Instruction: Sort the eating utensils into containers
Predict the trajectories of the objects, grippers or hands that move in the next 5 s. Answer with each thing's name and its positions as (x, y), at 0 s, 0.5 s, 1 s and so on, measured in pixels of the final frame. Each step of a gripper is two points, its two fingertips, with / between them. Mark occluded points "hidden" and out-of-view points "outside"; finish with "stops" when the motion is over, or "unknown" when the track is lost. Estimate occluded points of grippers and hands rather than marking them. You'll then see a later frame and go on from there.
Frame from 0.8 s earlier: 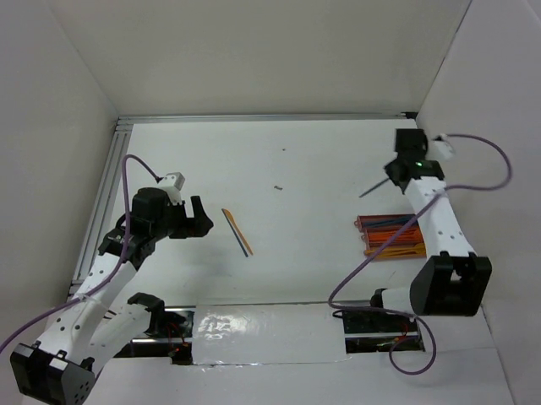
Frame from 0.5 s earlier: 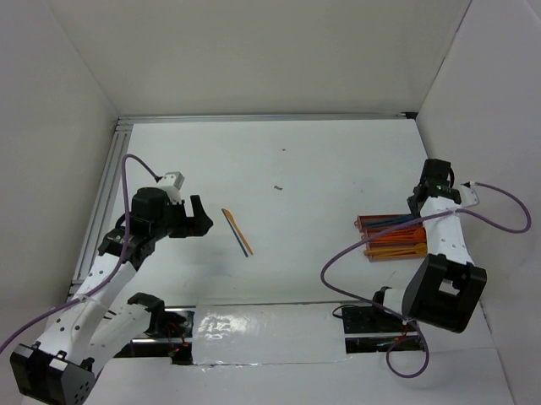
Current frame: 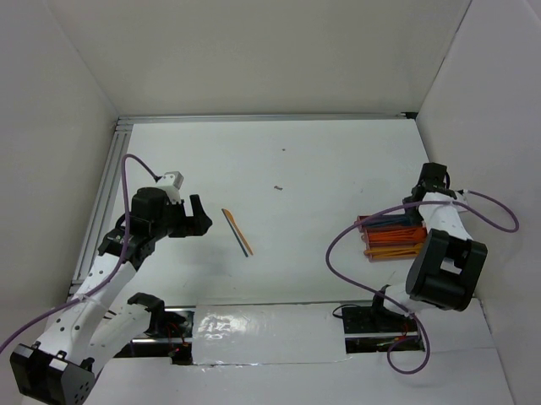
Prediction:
yellow-orange plastic knife: (238, 231) (238, 231) (238, 231) (238, 231) (238, 231) (239, 231) (239, 230) (259, 219) (330, 210) (384, 232) (396, 249)
robot's left gripper: (184, 221)/(211, 221) (186, 222)/(212, 222) (186, 222)/(212, 222) (186, 222)/(212, 222) (185, 223)/(211, 221) (174, 228)/(201, 222) (172, 228)/(200, 222) (172, 228)/(200, 222) (173, 225)/(201, 220) (177, 225)/(204, 220) (179, 227)/(206, 222)
robot's right gripper: (408, 215)/(408, 215) (401, 212)/(401, 212) (402, 214)/(402, 214) (401, 210)/(403, 218) (301, 176)/(311, 179) (242, 226)/(250, 223) (240, 235)/(246, 232) (244, 229)/(244, 229) (325, 197)/(325, 197) (393, 234)/(393, 234) (409, 243)/(409, 243)

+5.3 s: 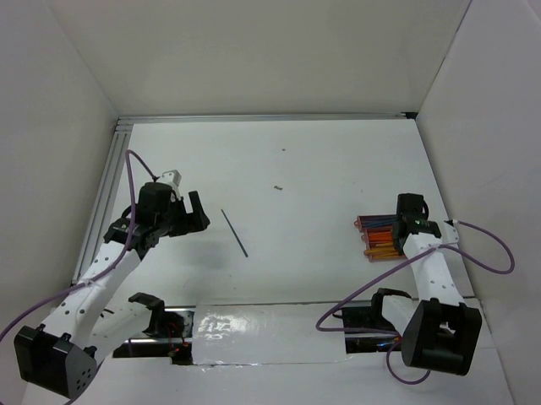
dark blue chopstick: (234, 233) (234, 233) (234, 233) (234, 233) (234, 233) (238, 230) (307, 198) (380, 194) (391, 215) (389, 220) (388, 221)
robot's left gripper: (181, 225)/(208, 220) (181, 224)/(208, 220) (180, 224)/(207, 220) (176, 221)/(204, 217) (165, 228)/(193, 220) (156, 229)/(184, 219) (156, 229)/(184, 218) (157, 227)/(186, 216) stops
robot's right gripper: (402, 244)/(402, 244) (398, 249)/(398, 249) (394, 218)/(401, 238) (274, 185)/(296, 189) (231, 229)/(245, 225) (237, 234)/(237, 234) (289, 195)/(289, 195) (387, 204)/(387, 204) (391, 215)/(391, 215) (389, 218)/(389, 218) (385, 198)/(392, 221)

